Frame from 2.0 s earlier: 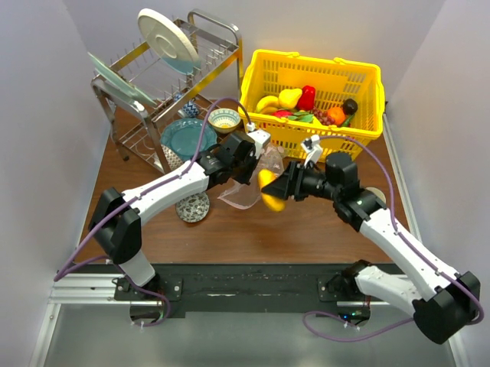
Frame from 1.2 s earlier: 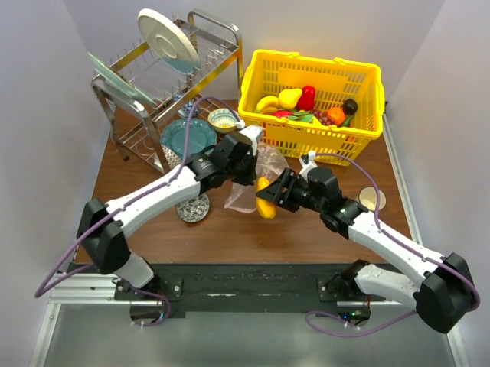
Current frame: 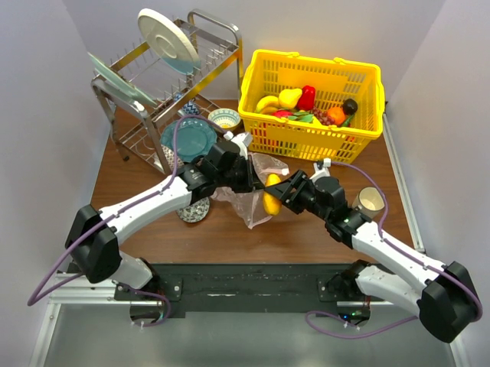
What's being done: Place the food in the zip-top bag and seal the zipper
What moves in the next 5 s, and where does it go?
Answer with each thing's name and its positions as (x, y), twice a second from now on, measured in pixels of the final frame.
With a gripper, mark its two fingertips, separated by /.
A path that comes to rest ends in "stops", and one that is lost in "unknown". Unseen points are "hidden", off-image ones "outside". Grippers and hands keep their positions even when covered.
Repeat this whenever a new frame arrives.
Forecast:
clear zip-top bag: (251, 187) (275, 166) (281, 169) (279, 176) (282, 180) (283, 182) (280, 181) (290, 176) (270, 175) (248, 173) (234, 159)
orange-yellow mango: (272, 194) (275, 204) (282, 196) (290, 190) (292, 191) (289, 190) (287, 189) (293, 182) (271, 184) (244, 184) (232, 168)
robot's left gripper: (265, 188)/(265, 188) (281, 179)/(281, 179) (289, 179)/(289, 179) (292, 184)/(292, 184) (290, 181)/(290, 181) (286, 179)/(286, 179) (284, 179)/(284, 179) (281, 179)/(281, 179) (254, 165)/(254, 165) (233, 157)/(233, 157) (225, 144)/(225, 144)
robot's right gripper: (266, 190)/(274, 198) (269, 199)/(279, 206) (275, 187)/(285, 192) (276, 183)/(294, 191) (286, 185)/(308, 191) (299, 184)/(322, 186) (296, 194)/(313, 195) (311, 174)/(311, 174) (290, 180)/(290, 180) (275, 175)/(291, 174) (301, 121)/(318, 123)

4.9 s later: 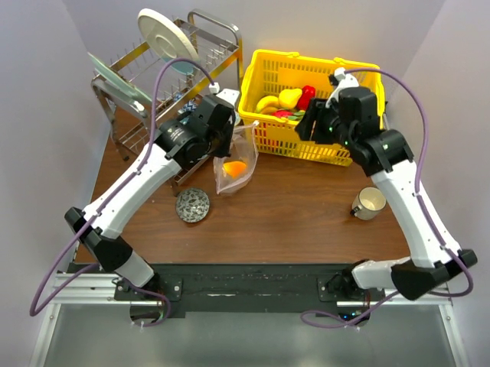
green bell pepper: hidden hidden hidden hidden hidden hidden hidden hidden hidden (302, 99) (290, 120)
robot's left gripper: (226, 147)/(226, 147) (227, 147)/(227, 147) (231, 150)/(231, 150) (230, 151)/(230, 151) (231, 151)/(231, 151) (232, 152)/(232, 152) stops
robot's right gripper: (296, 128)/(313, 128) (309, 108)/(326, 112) (274, 119)/(289, 121) (260, 117)/(272, 115) (257, 133)/(269, 129) (271, 131)/(280, 128) (283, 124)/(304, 118) (287, 144)/(308, 139) (289, 147)/(306, 145) (300, 109)/(320, 108) (289, 126)/(305, 124)

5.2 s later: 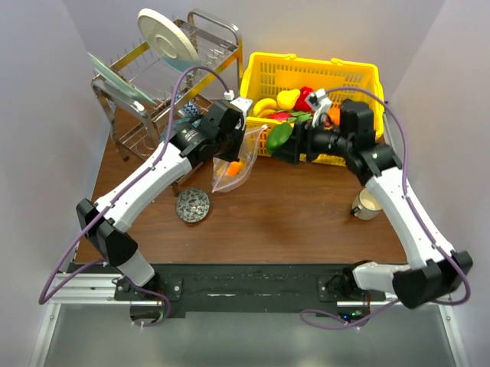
clear zip-top bag: (235, 161) (237, 163) (238, 166) (240, 170) (240, 170) (240, 171) (242, 169) (248, 165) (245, 167) (236, 173) (238, 174)
orange-yellow mango: (232, 168) (231, 170) (227, 172) (225, 176) (223, 176) (222, 177) (226, 179) (243, 184) (240, 182) (216, 176) (216, 177)
green bell pepper: (280, 138) (267, 157) (257, 162) (257, 167) (246, 173) (238, 176) (241, 176) (252, 180) (249, 185) (233, 185) (234, 186)
robot's left gripper: (236, 153)/(236, 153) (241, 156)/(241, 156) (244, 162)/(244, 162) (243, 160)/(243, 160) (242, 159)/(242, 159) (242, 159)/(242, 159) (242, 159)/(242, 159) (237, 149)/(237, 149) (236, 150)/(236, 150) (241, 157)/(241, 157) (245, 163)/(245, 163)
robot's right gripper: (273, 154)/(285, 148) (262, 174)/(269, 167) (251, 177)/(257, 172) (251, 180)/(262, 177) (252, 179)/(269, 177) (262, 178)/(277, 176) (267, 175)/(269, 175) (270, 145)/(270, 145) (270, 145)/(284, 144) (313, 102)/(330, 105) (318, 134)/(337, 137)

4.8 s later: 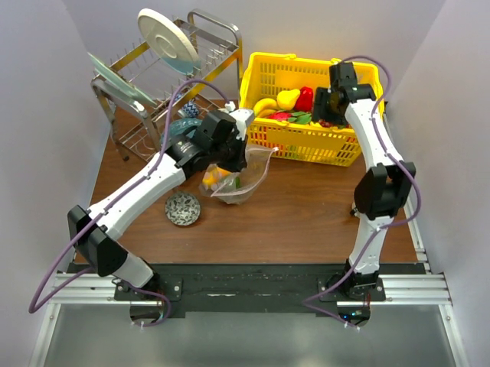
yellow bell pepper: hidden hidden hidden hidden (318, 120) (301, 101) (265, 142) (258, 163) (256, 162) hidden hidden
black-and-white patterned bowl: (182, 209) (186, 208) (191, 206) stops
robot's left gripper: (245, 164)/(245, 164) (243, 160)/(243, 160) (241, 160)/(241, 160) (241, 159)/(241, 159) (241, 159)/(241, 159) (240, 159)/(240, 159) (240, 157)/(240, 157) (237, 156)/(237, 156) (234, 154)/(234, 154) (232, 153)/(232, 153) (230, 152)/(230, 152)
robot's right gripper: (316, 121)/(334, 124) (316, 142)/(339, 145) (318, 149)/(339, 151) (322, 148)/(336, 149) (323, 108)/(338, 112) (303, 98)/(313, 102) (287, 126)/(296, 126) (277, 181)/(296, 186) (262, 173)/(278, 182) (242, 165)/(262, 170) (242, 167)/(265, 168)

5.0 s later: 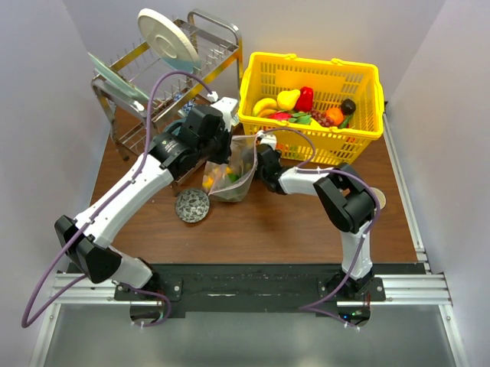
clear zip-top bag: (231, 169) (233, 171) (234, 172) (234, 174) (234, 174) (234, 173) (237, 173) (242, 173) (247, 171) (261, 166) (258, 174)
orange-yellow mango: (217, 177) (218, 177) (219, 177) (220, 177) (220, 178) (215, 179) (217, 180) (223, 182) (231, 183) (258, 189) (250, 194)
green bell pepper: (230, 182) (231, 184) (232, 185) (234, 187) (234, 187) (231, 188) (231, 192) (236, 193) (244, 192) (270, 192) (266, 201)
yellow bell pepper: hidden hidden (273, 161) (261, 165) (248, 159) (249, 160) (249, 172) (250, 178) (256, 182) (273, 171) (263, 172)
robot's left gripper: (230, 152)/(230, 152) (230, 153)/(230, 153) (233, 156)/(233, 156) (235, 157)/(235, 157) stops
robot's right gripper: (243, 167)/(265, 167) (255, 167)/(272, 167) (276, 172)/(293, 169) (256, 178)/(269, 171) (242, 173)/(253, 164) (242, 172)/(254, 167) (242, 176)/(264, 172) (261, 173)/(282, 171) (275, 176)/(276, 176) (280, 136)/(280, 136) (276, 158)/(280, 158)

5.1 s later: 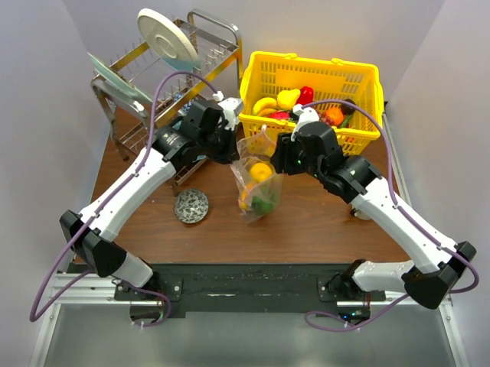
single yellow banana: hidden hidden (315, 128) (315, 128) (315, 128) hidden (328, 112) (290, 112) (266, 123) (265, 156) (265, 187)
red bell pepper: (304, 99) (304, 99) (304, 99) (304, 99) (304, 98) (302, 107) (305, 107) hidden hidden hidden (310, 109)
robot's right gripper: (272, 159)/(284, 157) (290, 126)/(311, 125) (329, 87)/(348, 91) (313, 123)/(335, 123) (307, 132)/(325, 129) (317, 132)/(325, 130) (317, 89)/(326, 89) (288, 81)/(290, 82) (265, 114)/(263, 110) (246, 123)/(243, 125) (248, 129)/(241, 130)

